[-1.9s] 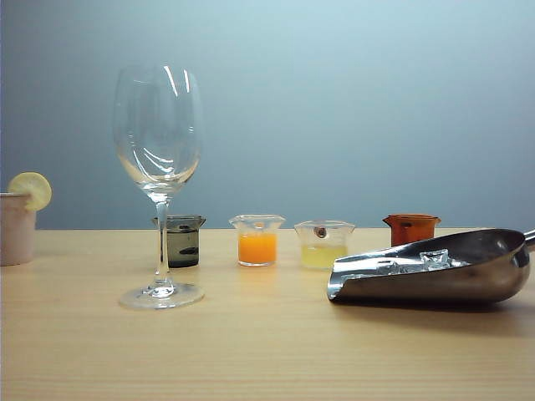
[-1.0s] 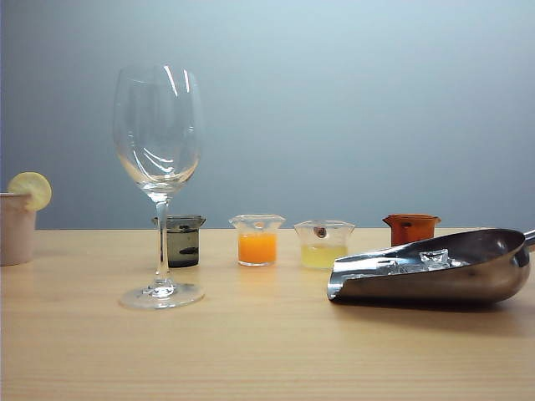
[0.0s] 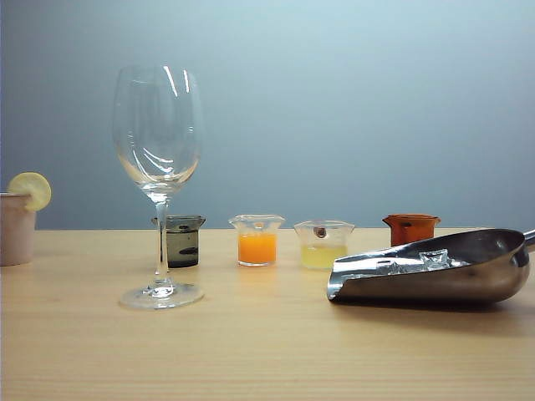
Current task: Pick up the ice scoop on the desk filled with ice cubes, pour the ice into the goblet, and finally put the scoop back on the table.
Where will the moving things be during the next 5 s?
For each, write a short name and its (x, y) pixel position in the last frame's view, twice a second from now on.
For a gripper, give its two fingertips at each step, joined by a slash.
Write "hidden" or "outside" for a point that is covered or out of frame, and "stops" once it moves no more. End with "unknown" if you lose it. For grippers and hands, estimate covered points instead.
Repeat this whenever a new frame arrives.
metal ice scoop: (441, 267) (441, 267) (441, 267) (441, 267) (441, 267) (441, 267) (441, 267) (443, 267) (447, 266) (445, 257) (429, 204)
clear ice cubes: (422, 269) (422, 269) (422, 269) (422, 269) (422, 269) (422, 269) (422, 269) (423, 269) (425, 268) (421, 258) hidden
robot's right gripper: outside outside outside outside outside outside outside outside outside outside (529, 192)/(532, 203)

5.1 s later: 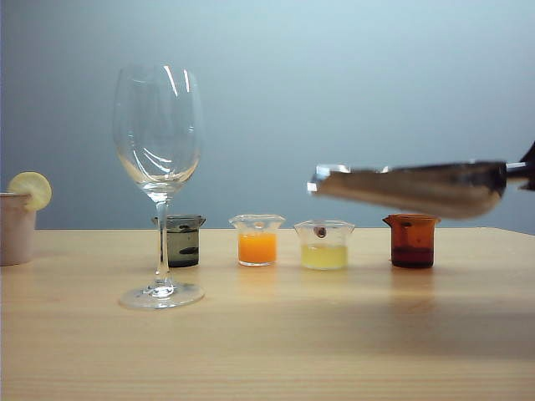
metal ice scoop: (425, 187) (384, 118) (360, 82) (333, 42) (295, 31) (273, 49) (272, 46) (270, 42) (267, 48) (265, 49) (259, 46)
robot's left gripper: outside outside outside outside outside outside (54, 10)/(54, 10) stops
robot's right gripper: (525, 175)/(527, 185) (473, 119)/(474, 128) (442, 86)/(444, 95) (414, 50)/(416, 58) (366, 41)/(368, 50) (343, 54)/(346, 62) (343, 54)/(346, 62) (338, 44)/(341, 52) (335, 51)/(338, 59) (332, 44)/(335, 52) (329, 40)/(332, 48)

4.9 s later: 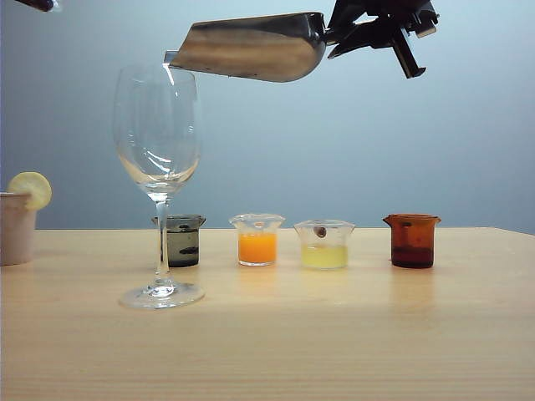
metal ice scoop: (257, 48) (266, 41) (267, 41) (267, 41) (267, 40) (267, 39) (270, 22) (423, 29) (508, 78) (533, 168) (533, 229)
clear ice cubes: hidden (224, 52) (202, 64) (175, 100) (157, 141) (156, 145) stops
robot's left gripper: (54, 9)/(54, 9) (52, 12)/(52, 12) (51, 13)/(51, 13) (51, 13)/(51, 13) (51, 13)/(51, 13) (51, 13)/(51, 13) (57, 5)/(57, 5) outside outside outside outside
robot's right gripper: (328, 45)/(331, 53) (330, 28)/(334, 35) (330, 29)/(334, 37) (329, 29)/(333, 36) (329, 28)/(333, 36) (327, 27)/(331, 35) (336, 24)/(339, 32) (481, 15)/(484, 22) outside outside outside

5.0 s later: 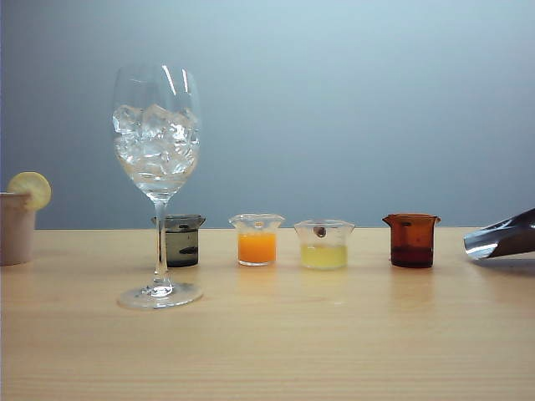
metal ice scoop: (533, 230) (533, 235) (533, 242) (533, 246) stops
robot's left gripper: outside outside outside outside outside outside outside outside outside (100, 147)/(100, 147) (87, 209)/(87, 209)
robot's right gripper: outside outside outside outside outside outside outside outside (422, 55)/(423, 56) (472, 252)/(474, 252) (507, 312)/(512, 312)

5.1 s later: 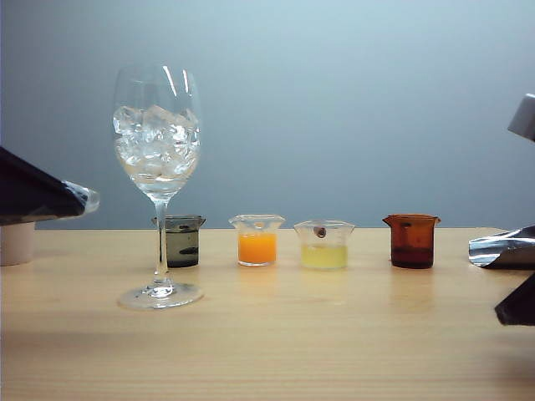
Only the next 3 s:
robot's left gripper: (87, 209)/(87, 209) (32, 164)/(32, 164) outside outside outside outside outside
robot's right gripper: (506, 311)/(514, 312) (516, 229)/(522, 231) outside outside stops

